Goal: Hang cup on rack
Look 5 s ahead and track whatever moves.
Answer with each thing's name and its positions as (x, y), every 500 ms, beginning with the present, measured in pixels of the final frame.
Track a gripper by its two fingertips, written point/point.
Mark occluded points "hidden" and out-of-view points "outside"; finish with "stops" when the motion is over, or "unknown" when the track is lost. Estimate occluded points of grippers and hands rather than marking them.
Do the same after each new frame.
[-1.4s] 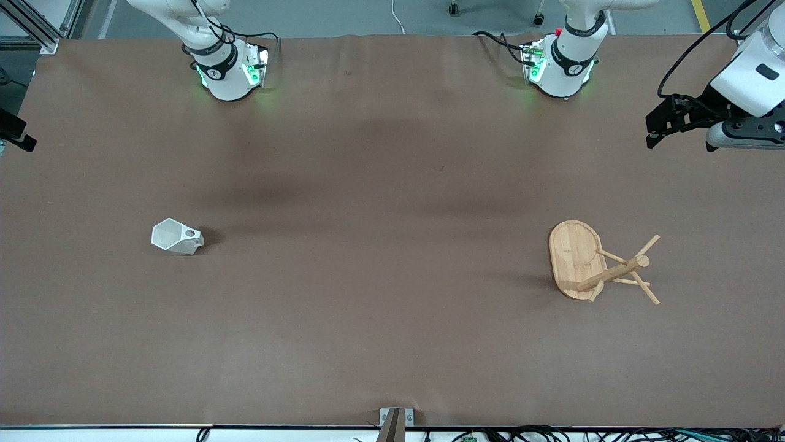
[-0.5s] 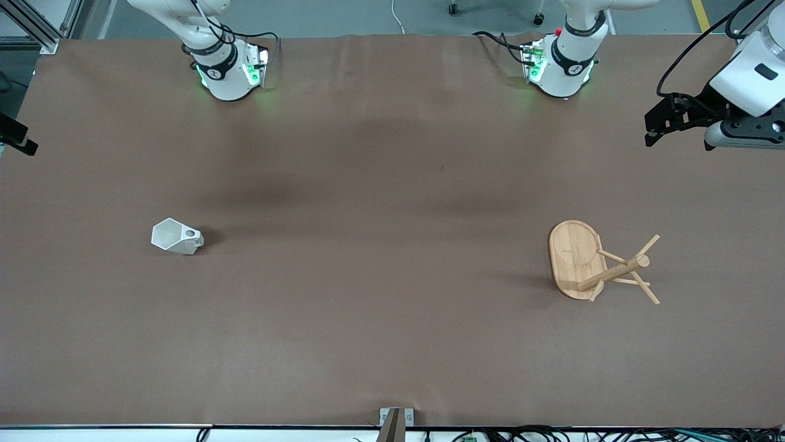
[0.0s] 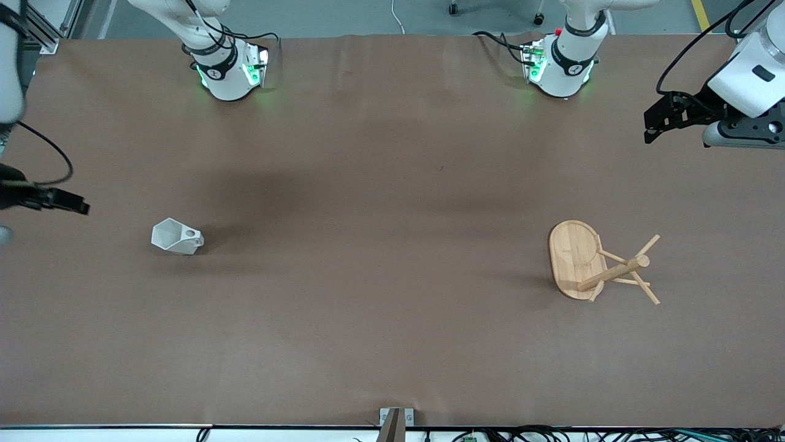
white faceted cup: (177, 237) (177, 237) (177, 237) (177, 237) (176, 238) (164, 234) (181, 216) (252, 186) (313, 159) (326, 151) (336, 144)
robot's left gripper: (647, 140)/(701, 143) (651, 125)/(704, 127) (669, 113)/(724, 114) (668, 117)/(723, 117) (646, 121)/(702, 126) (583, 162)/(634, 174) (485, 170)/(529, 191) (390, 135)/(429, 167) (357, 139)/(387, 179) (343, 131)/(368, 173) (335, 120)/(358, 162)
robot's right gripper: (41, 205)/(85, 209) (103, 237)/(139, 239) (132, 242)/(165, 242) (144, 240)/(168, 240) (154, 239)/(165, 238) (153, 235)/(155, 235) (143, 223)/(145, 222) (246, 195)/(247, 195) (306, 164)/(307, 163) (320, 155)/(321, 154) (333, 150)/(334, 149)

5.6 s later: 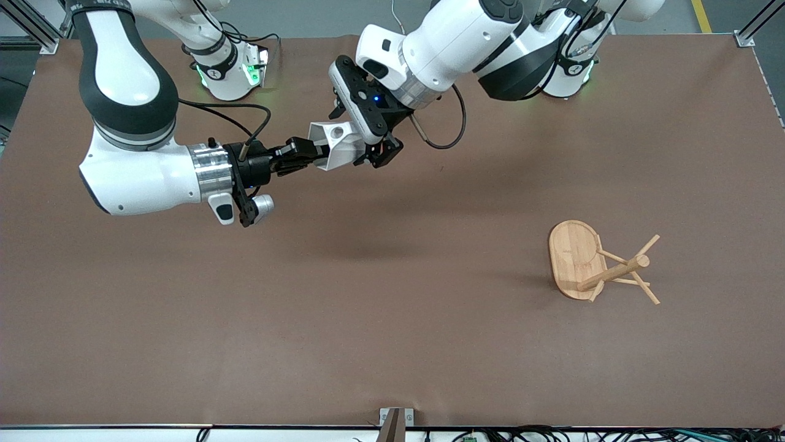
white faceted cup: (336, 144) (332, 145) (335, 151) (345, 163) (354, 174) (399, 198) (448, 224) (483, 228) (522, 225) (540, 232) (546, 238)
robot's left gripper: (333, 119)/(356, 162) (335, 124)/(357, 165) (335, 126)/(353, 160) (338, 135)/(356, 168) (352, 148)/(373, 179) (385, 175)/(418, 192) (433, 203)/(467, 208) (469, 210)/(501, 214) (512, 205)/(543, 214) (530, 212)/(560, 223) (535, 219)/(566, 229)
robot's right gripper: (334, 149)/(334, 149) (328, 149)/(329, 149) (327, 150)/(328, 149) (313, 148)/(324, 141) (217, 192)/(239, 187) (60, 214)/(101, 218) outside/(39, 158) outside/(49, 149) stops

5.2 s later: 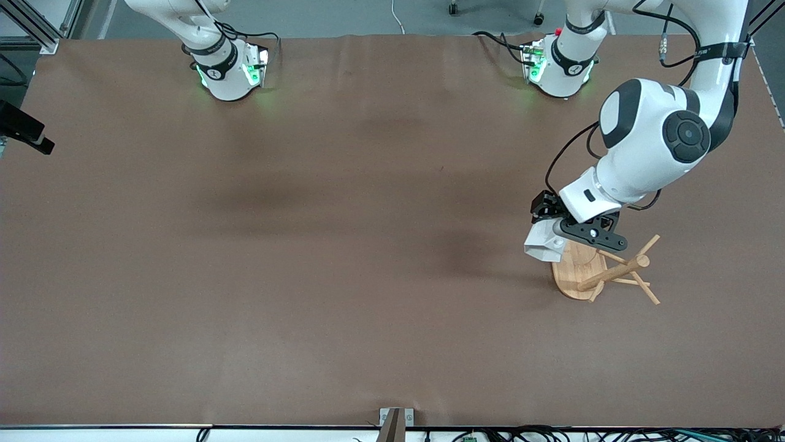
white faceted cup: (547, 239) (557, 242) (568, 245) (572, 247) (578, 248) (583, 250) (586, 251) stops
robot's left gripper: (535, 221)/(565, 230) (550, 223)/(579, 233) (557, 226)/(586, 236) (558, 229)/(588, 238) (563, 230)/(592, 238) (568, 232)/(597, 240) (570, 233)/(599, 241) (572, 234)/(601, 242) stops

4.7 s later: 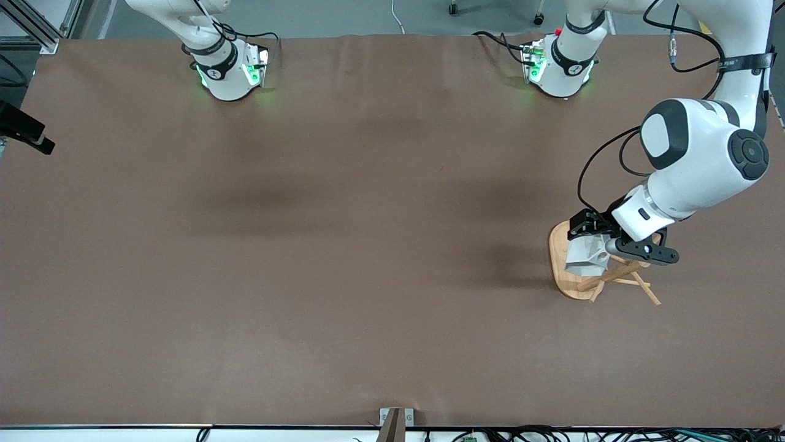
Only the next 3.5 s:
white faceted cup: (587, 255) (588, 258) (597, 270) (603, 277) (601, 272) stops
robot's left gripper: (571, 237)/(599, 244) (573, 241)/(602, 247) (573, 242)/(604, 249) (587, 233)/(624, 240) (643, 188)/(691, 196) (689, 142)/(745, 155) (667, 121)/(723, 128) (670, 125)/(726, 131)

